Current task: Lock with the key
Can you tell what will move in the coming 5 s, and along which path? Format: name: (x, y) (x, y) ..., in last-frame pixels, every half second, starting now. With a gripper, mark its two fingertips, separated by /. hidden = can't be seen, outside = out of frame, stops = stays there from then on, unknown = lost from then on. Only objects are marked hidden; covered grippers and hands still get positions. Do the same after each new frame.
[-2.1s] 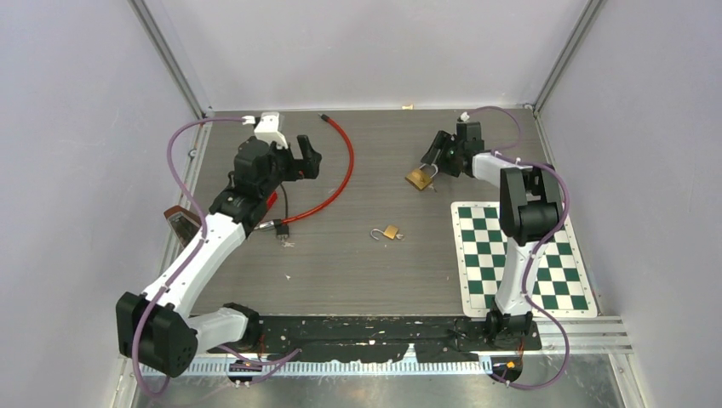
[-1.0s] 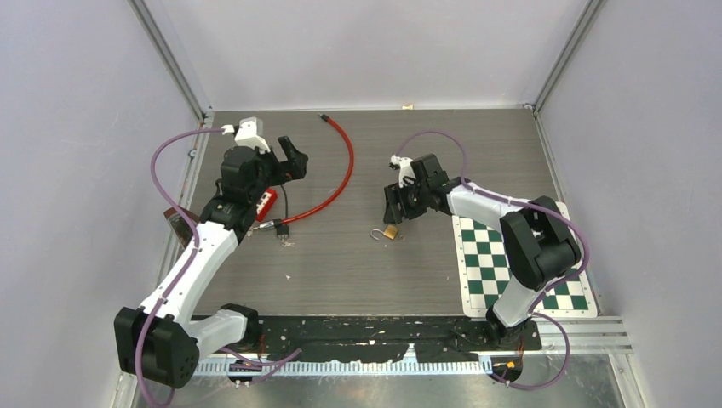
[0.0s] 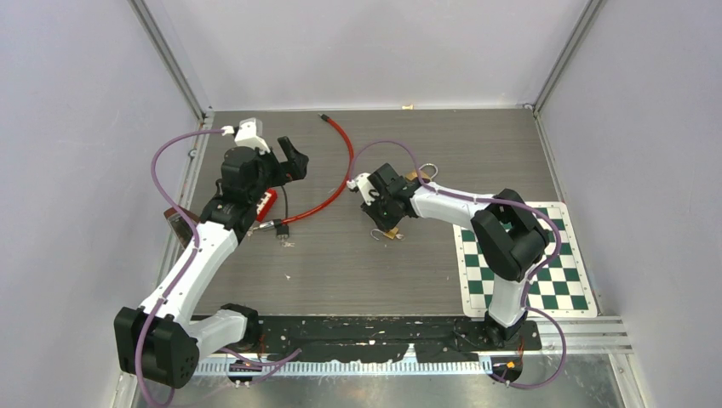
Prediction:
small brass padlock: (388, 232) (388, 232) (385, 231) (373, 216) (358, 182) (347, 139) (340, 116) (339, 118) (337, 120) (334, 125) (330, 133)
small silver key: (399, 237) (399, 237) (393, 238) (378, 226) (362, 196) (348, 157) (339, 137) (338, 139) (338, 141) hidden hidden
robot's left gripper: (275, 163)/(306, 157) (274, 163)/(305, 156) (274, 164)/(305, 157) (276, 173)/(307, 167) (305, 172)/(328, 177) (308, 144)/(328, 154) (326, 122)/(336, 134) (336, 118)/(344, 126) (339, 117)/(343, 124) (341, 122)/(345, 127) (331, 133)/(339, 141)
robot's right gripper: (380, 228)/(382, 226) (377, 232)/(380, 228) (377, 226)/(377, 226) (370, 206)/(370, 206) (357, 168)/(357, 167) (344, 105)/(345, 105) (341, 96)/(341, 96) (337, 102)/(338, 102) (336, 105)/(336, 105) (337, 108)/(338, 108) (330, 121)/(336, 116)

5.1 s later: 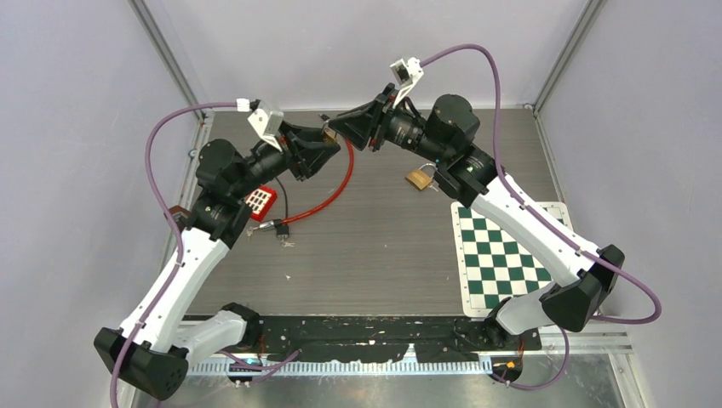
small brass padlock: (329, 134) (329, 148) (331, 157) (346, 157) (350, 141) (345, 134) (343, 131) (345, 132) (347, 139) (351, 148) (350, 163)
small silver key: hidden hidden hidden (342, 167) (339, 150) (332, 142) hidden hidden hidden hidden hidden
robot's left gripper: (331, 135)/(339, 143) (330, 145)/(337, 156) (337, 156)/(342, 167) (331, 139)/(347, 173) (335, 130)/(348, 162) (351, 131)/(352, 144) (348, 132)/(349, 142) (350, 137)/(350, 139) (347, 143)/(348, 144) (349, 159)/(350, 160) (349, 168)/(349, 170)
robot's right gripper: (330, 123)/(336, 117) (326, 138)/(336, 124) (331, 151)/(332, 148) (340, 147)/(340, 146) (344, 124)/(345, 123) (341, 115)/(341, 114) (339, 113)/(339, 112) (341, 113)/(342, 112) (359, 121)/(376, 107) (375, 122)/(388, 104) (357, 147)/(362, 126)

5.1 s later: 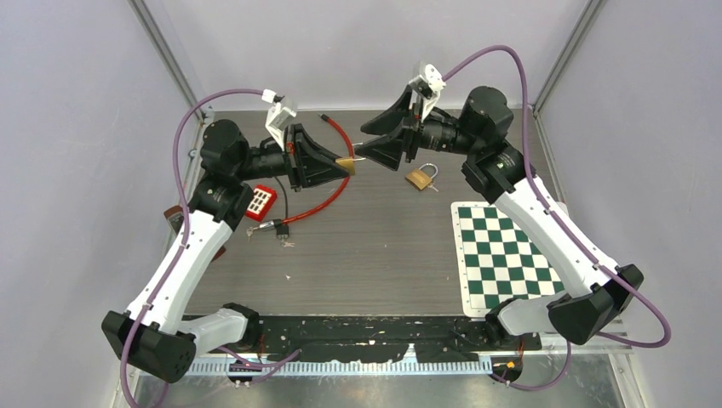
small brass padlock: (350, 165) (349, 169) (345, 153) (351, 151) (348, 152) (348, 149) (349, 142) (350, 135) (346, 131) (343, 123) (344, 115)
robot's left gripper: (349, 168)/(349, 170) (348, 174)/(348, 176) (345, 159)/(345, 161) (349, 157)/(349, 159) (346, 157)/(347, 159) (344, 152)/(345, 154) (342, 149)/(343, 151) (349, 140)/(350, 141) (349, 134)/(349, 135) (347, 128)/(347, 129) (350, 121)/(350, 123)
robot's right gripper: (356, 148)/(362, 127) (359, 154)/(368, 137) (362, 142)/(372, 127) (366, 165)/(367, 141) (360, 148)/(364, 126) (355, 140)/(361, 130) (357, 140)/(358, 138) (363, 131)/(363, 131) (359, 126)/(360, 125) (352, 121)/(353, 120) (351, 114)/(351, 114)

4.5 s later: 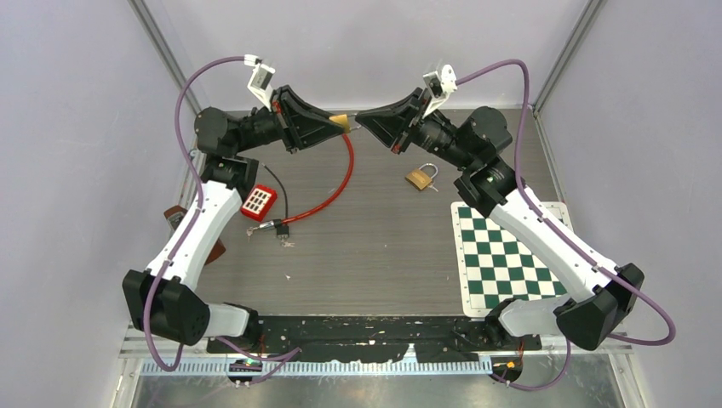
small brass padlock: (343, 122) (344, 114) (351, 109) (355, 110) (355, 110) (349, 111) (349, 112) (348, 113) (356, 116) stops
robot's left gripper: (348, 126)/(348, 128) (350, 120)/(350, 121) (358, 116)/(357, 117) (359, 118)/(359, 119) (357, 116)/(358, 117) (353, 118)/(353, 118) (352, 117)/(352, 118) (353, 118)/(353, 119) (348, 121)/(352, 128) (343, 125)/(347, 134) (343, 124)/(347, 132)
robot's right gripper: (351, 119)/(352, 119) (351, 113)/(351, 112) (353, 105)/(353, 104) (361, 105)/(362, 104) (363, 122)/(373, 108) (361, 110)/(366, 107) (354, 105)/(356, 104) (351, 103)/(352, 103) (359, 105)/(359, 104) stops

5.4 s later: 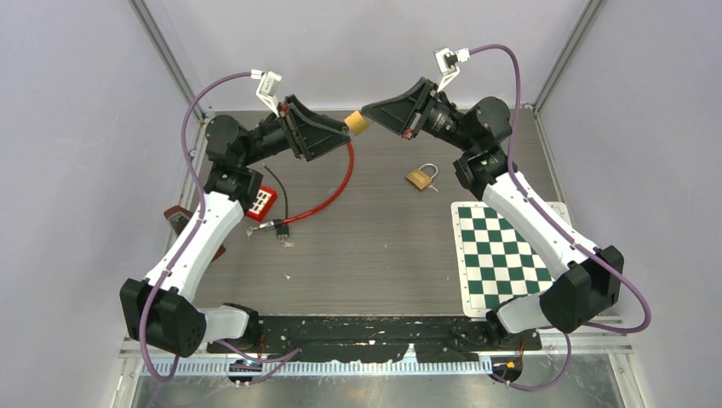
small brass padlock: (359, 122) (360, 119) (365, 119) (371, 120) (362, 130) (362, 129) (361, 128) (359, 128) (374, 107) (397, 110) (418, 161)
small silver key: (345, 131) (346, 129) (349, 130) (355, 128) (349, 138) (348, 137) (347, 136) (345, 135) (341, 139) (346, 149) (392, 201)
robot's left gripper: (347, 128)/(350, 135) (349, 133)/(350, 134) (346, 135)/(346, 135) (340, 128)/(346, 138) (357, 132)/(363, 140) (356, 138)/(360, 143) (356, 140)/(357, 142) (350, 140)/(350, 141) (344, 142)/(344, 142) (345, 151)/(345, 151) (409, 217)/(410, 217)
robot's right gripper: (362, 109)/(363, 109) (362, 107)/(362, 107) (369, 109)/(370, 109) (376, 110)/(376, 110) (366, 120)/(366, 120) (366, 119)/(366, 118) (365, 118)/(365, 118) (366, 117)/(366, 117) (376, 104)/(376, 104) (401, 95)/(401, 95) (429, 167)/(430, 168)

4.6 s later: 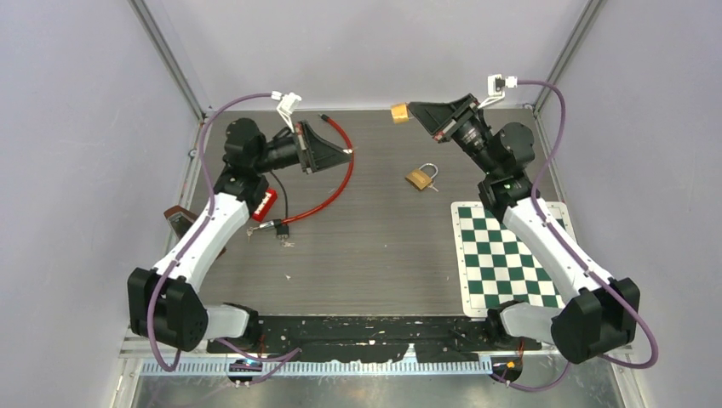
small brass padlock: (403, 113) (422, 176) (429, 206) (425, 215) (423, 222) (421, 228) stops
small silver key: (347, 151) (405, 216) (423, 232) (425, 239) stops
robot's left gripper: (352, 157)/(352, 157) (414, 230)/(414, 230) (420, 239)/(420, 239) (419, 240)/(427, 244) (388, 228)/(403, 233) (356, 208)/(375, 211) (293, 218)/(322, 216) (271, 238)/(299, 233) (277, 237)/(296, 231) (275, 232)/(293, 226) (283, 230)/(291, 228)
robot's right gripper: (412, 104)/(412, 105) (431, 178)/(431, 178) (436, 203)/(437, 204) (430, 208)/(431, 209) (432, 215)/(433, 216) (427, 218)/(437, 227) (442, 209)/(454, 218) (440, 203)/(449, 209) (438, 199)/(447, 205) (438, 193)/(447, 199) (443, 189)/(452, 195)

